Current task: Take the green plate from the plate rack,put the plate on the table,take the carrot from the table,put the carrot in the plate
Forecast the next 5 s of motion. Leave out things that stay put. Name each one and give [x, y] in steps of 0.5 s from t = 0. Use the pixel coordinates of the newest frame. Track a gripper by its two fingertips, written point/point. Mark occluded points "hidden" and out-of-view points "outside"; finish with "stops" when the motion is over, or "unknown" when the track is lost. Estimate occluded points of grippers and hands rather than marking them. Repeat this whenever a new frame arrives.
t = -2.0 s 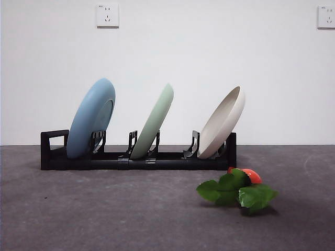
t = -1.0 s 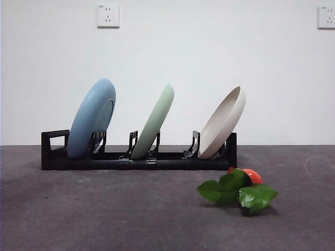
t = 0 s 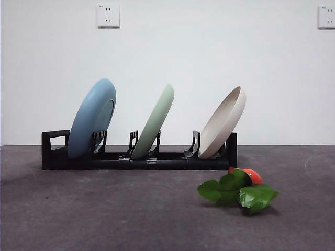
green plate: [153, 122] [153, 122] [153, 122] [154, 120] [161, 109] [167, 53] [137, 36] [129, 154] [142, 182] [143, 188] [143, 189]
left gripper: outside [145, 81]/[181, 72] [151, 103]/[182, 100] [159, 104]/[174, 105] [167, 89]/[177, 91] [172, 19]/[184, 23] [155, 6]/[162, 12] [133, 145]/[140, 158] [133, 182]/[142, 197] [116, 186]/[150, 217] [136, 37]/[177, 36]
right gripper: outside outside outside outside outside outside outside outside outside [303, 31]/[334, 54] [248, 123]/[305, 140]

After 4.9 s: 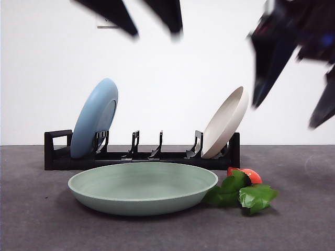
toy carrot with green leaves: [239, 189] [240, 189] [255, 189] [264, 181] [199, 139] [165, 167] [156, 184] stops
right gripper: [254, 108]/[311, 129] [225, 177]/[282, 184] [234, 183]/[269, 185] [241, 177]/[270, 177] [180, 130]/[208, 135] [150, 162]/[178, 163] [129, 168]/[176, 172] [247, 72]/[284, 91] outside outside outside

